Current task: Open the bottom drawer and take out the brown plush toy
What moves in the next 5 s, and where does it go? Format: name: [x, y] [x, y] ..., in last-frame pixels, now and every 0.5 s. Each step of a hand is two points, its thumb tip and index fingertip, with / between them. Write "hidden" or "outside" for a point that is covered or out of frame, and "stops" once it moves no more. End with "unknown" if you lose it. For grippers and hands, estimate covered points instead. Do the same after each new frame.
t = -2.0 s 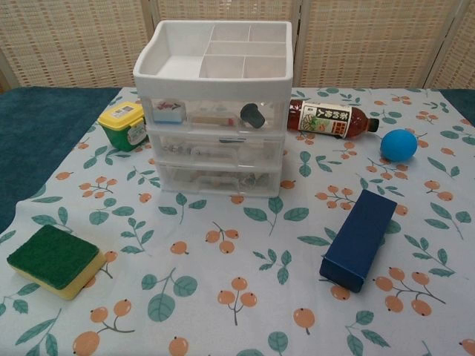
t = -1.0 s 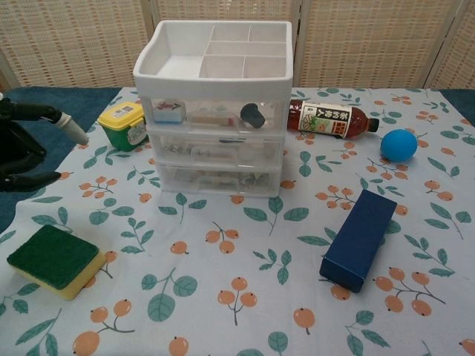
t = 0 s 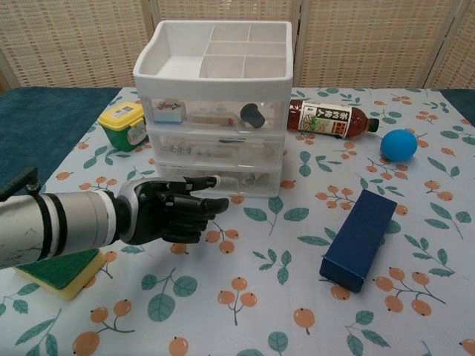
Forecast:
five-fingered robot hand: [227, 203]/[237, 183] [233, 203]/[234, 191] [235, 195]/[229, 188] [234, 191]/[227, 186] [229, 186]/[224, 182] [231, 183]/[225, 180] [230, 182]/[225, 179] [232, 184]/[226, 180] [229, 190]/[224, 185] [220, 195]/[218, 187] [204, 197]/[210, 184]

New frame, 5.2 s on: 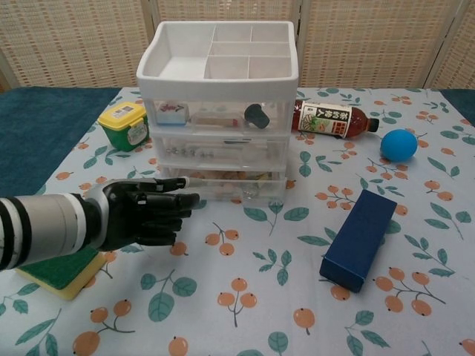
clear plastic bottom drawer: [222, 180] [222, 180] [222, 180] [222, 183] [223, 188] [223, 198] [221, 205] stops
brown plush toy keychain: [221, 174] [221, 174] [221, 174] [221, 177] [221, 181] [221, 193] [221, 203] stops
small gold clip: [260, 179] [260, 179] [260, 179] [261, 182] [261, 188] [261, 200] [262, 209] stops
five-fingered robot hand: [198, 198]/[206, 182] [189, 194]/[200, 168] [187, 197]/[200, 172] [184, 204]/[199, 182] [183, 211]/[200, 191] [177, 225]/[197, 206] [172, 235]/[197, 208] [162, 220]/[191, 175] [160, 201]/[194, 160] [176, 190]/[215, 149] [196, 203]/[242, 173]

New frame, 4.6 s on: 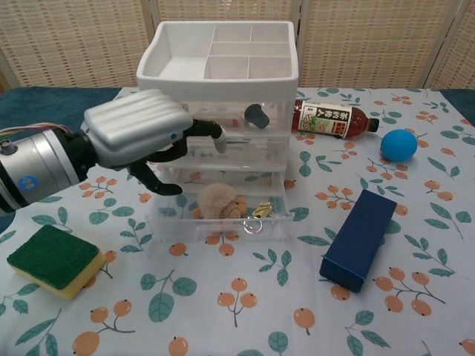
brown plush toy keychain: [221, 204] [221, 204] [221, 204] [222, 204] [222, 205] [218, 205] [214, 206] [213, 208] [211, 207] [180, 193] [109, 169]
five-fingered robot hand: [181, 191]/[222, 151] [200, 206]/[247, 178] [195, 209]/[243, 185] [196, 212]/[240, 192] [197, 215]/[237, 197] [197, 215]/[230, 199] [193, 217]/[222, 200] [190, 216]/[213, 201] [186, 208]/[198, 197] [157, 182]/[169, 168] [84, 160]/[96, 145]

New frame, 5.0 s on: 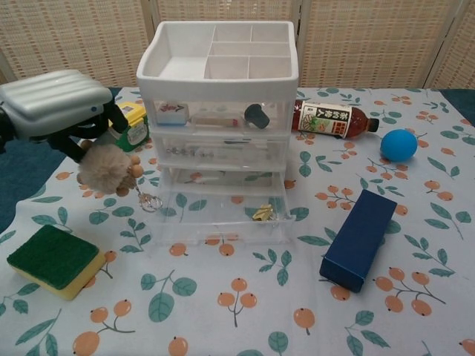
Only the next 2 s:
brown plush toy keychain: [109, 169] [99, 185] [89, 197] [81, 200] [79, 201]
five-fingered robot hand: [84, 160]/[96, 145] [78, 175]/[93, 160] [70, 185]/[95, 159] [25, 176]/[46, 124] outside

